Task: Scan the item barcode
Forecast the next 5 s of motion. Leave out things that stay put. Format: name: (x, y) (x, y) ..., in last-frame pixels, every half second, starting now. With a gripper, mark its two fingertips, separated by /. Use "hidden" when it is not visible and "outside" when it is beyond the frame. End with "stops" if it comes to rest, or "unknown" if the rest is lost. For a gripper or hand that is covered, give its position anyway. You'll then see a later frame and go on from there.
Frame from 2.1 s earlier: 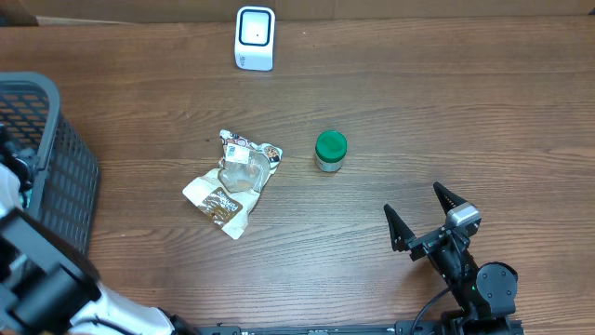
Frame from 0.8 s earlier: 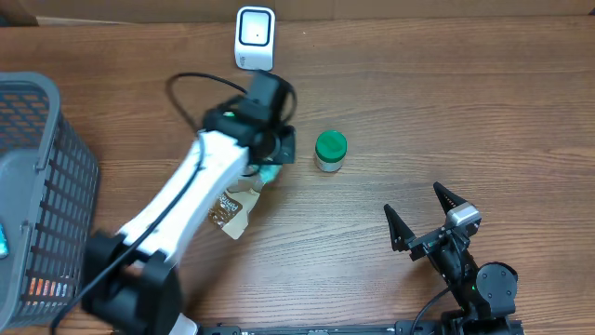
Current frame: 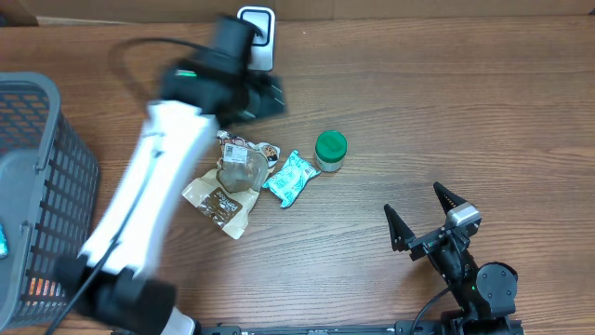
small teal tissue pack: (1, 242) hidden (1, 242) hidden hidden hidden (3, 200) (44, 121) (166, 94) (293, 163) (323, 197)
robot's left gripper: (241, 111)/(276, 100) outside outside outside/(10, 212) outside/(15, 229) outside/(3, 245) (3, 240)/(3, 240) outside (196, 104)/(196, 104) (301, 174)/(301, 174) (306, 184)/(324, 192)

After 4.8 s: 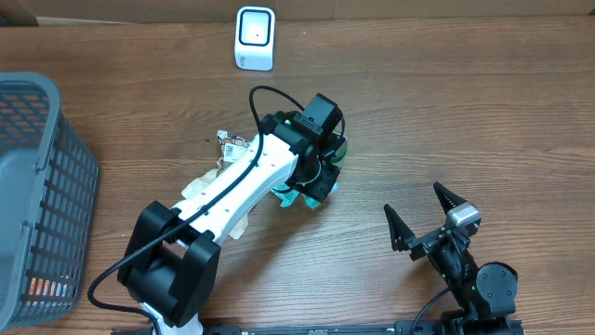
small orange tissue pack: (47, 288) (47, 288) hidden hidden hidden hidden hidden (4, 121) hidden (268, 190) (268, 199)
robot's left gripper: (312, 186)/(325, 192) (277, 144)/(299, 151) (38, 123)/(70, 99) outside (51, 286)/(57, 256) (55, 302)/(61, 270) (52, 289)/(52, 288) outside (135, 78)/(137, 77) (246, 172)/(248, 172) (272, 204)/(274, 205)

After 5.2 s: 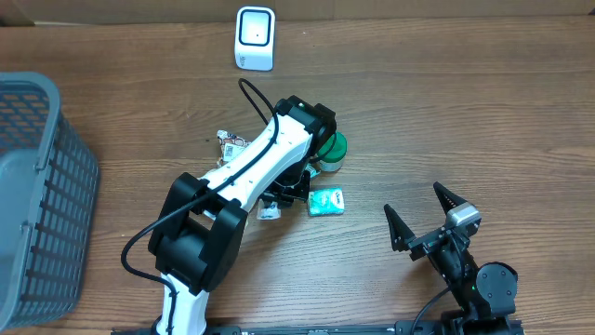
small orange tissue pack: (269, 206) (269, 212) (269, 221) stops
robot's left gripper: (270, 206)/(272, 207) (261, 199)/(285, 203) (247, 138)/(277, 137) (201, 104)/(241, 97) (200, 98)/(244, 97) (180, 99)/(226, 98) (131, 109)/(177, 98) stops
robot's right gripper: (389, 206)/(432, 185) (389, 206)/(432, 185) (389, 206)/(432, 185) (389, 206)/(432, 185) (391, 203)/(436, 181) (397, 166)/(444, 146) (374, 104)/(416, 92) (366, 109)/(404, 93) (350, 109)/(384, 101) (323, 127)/(360, 118) (317, 134)/(352, 131)

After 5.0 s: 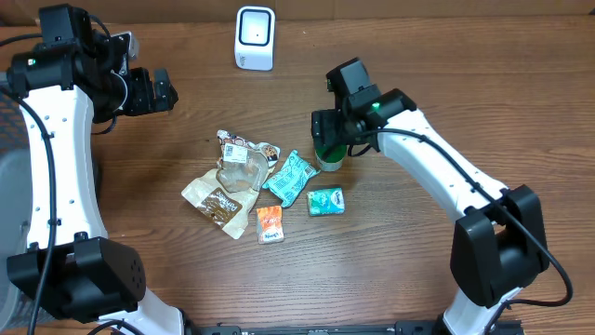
jar with green lid: (330, 151) (330, 153) (330, 156) hidden (327, 146) (323, 141) (321, 139) (321, 139) (322, 140) hidden hidden
robot's right gripper: (317, 134)/(352, 131) (320, 141)/(351, 145) (323, 152)/(346, 152) (322, 154)/(338, 135) (332, 158)/(331, 124) (311, 138)/(330, 99) (307, 121)/(341, 117) (309, 129)/(341, 136) (311, 135)/(338, 134) (316, 146)/(334, 122) (308, 149)/(315, 113)

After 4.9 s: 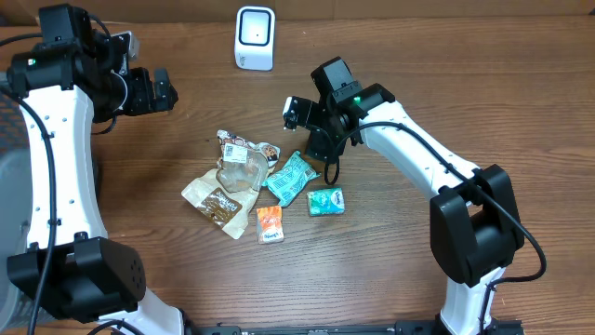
robot's right gripper: (312, 153)/(320, 118) (291, 118)/(323, 93) (310, 118)/(342, 122) (316, 122)/(354, 130) (312, 132)/(349, 138) (319, 140)/(344, 139) (315, 144)/(333, 123) (308, 152)/(317, 120) (300, 119)/(333, 97) (302, 132)/(330, 116) (299, 146)/(327, 132)

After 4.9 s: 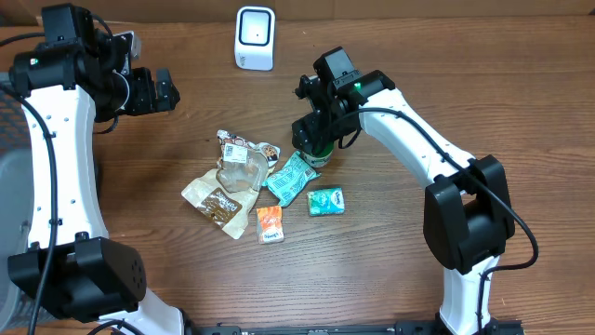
jar with green lid: (317, 147) (317, 147) (317, 147) (317, 147) (314, 142) (296, 120) (289, 104) (274, 76) (265, 27) (265, 13) (264, 19)
robot's right gripper: (298, 145)/(326, 130) (302, 149)/(328, 136) (304, 147)/(327, 136) (304, 152)/(329, 139) (307, 149)/(328, 138) (290, 126)/(309, 118) (295, 96)/(299, 91) (277, 90)/(291, 79) (248, 24)/(264, 1) (264, 36)/(272, 15) (262, 37)/(270, 15)

